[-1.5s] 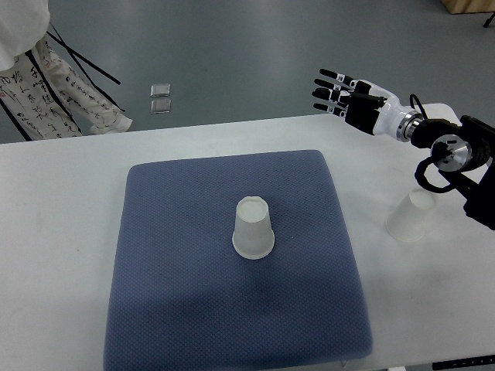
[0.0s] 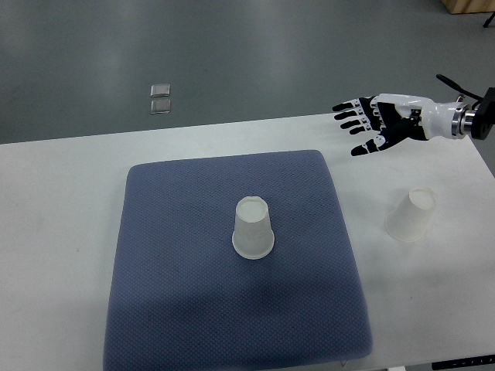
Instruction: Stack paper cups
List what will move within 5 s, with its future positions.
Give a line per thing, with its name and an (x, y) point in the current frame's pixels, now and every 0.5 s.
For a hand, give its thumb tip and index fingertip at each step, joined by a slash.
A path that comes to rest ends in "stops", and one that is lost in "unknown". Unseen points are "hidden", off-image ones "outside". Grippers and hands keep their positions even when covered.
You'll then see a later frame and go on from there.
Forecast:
white paper cup: (410, 216) (410, 216) (410, 216) (409, 212) (405, 204) (360, 167) (284, 173) (260, 184) (253, 194) (253, 211) (253, 224)
five-fingered robot hand: (352, 153)/(350, 132) (402, 201)/(377, 167) (429, 222)/(394, 182) (427, 220)/(396, 184) (419, 209)/(394, 187) (376, 170)/(347, 151) (303, 175)/(268, 160) (277, 186)/(242, 173) (271, 197)/(234, 182) (273, 168)/(258, 153) (274, 145)/(277, 130)

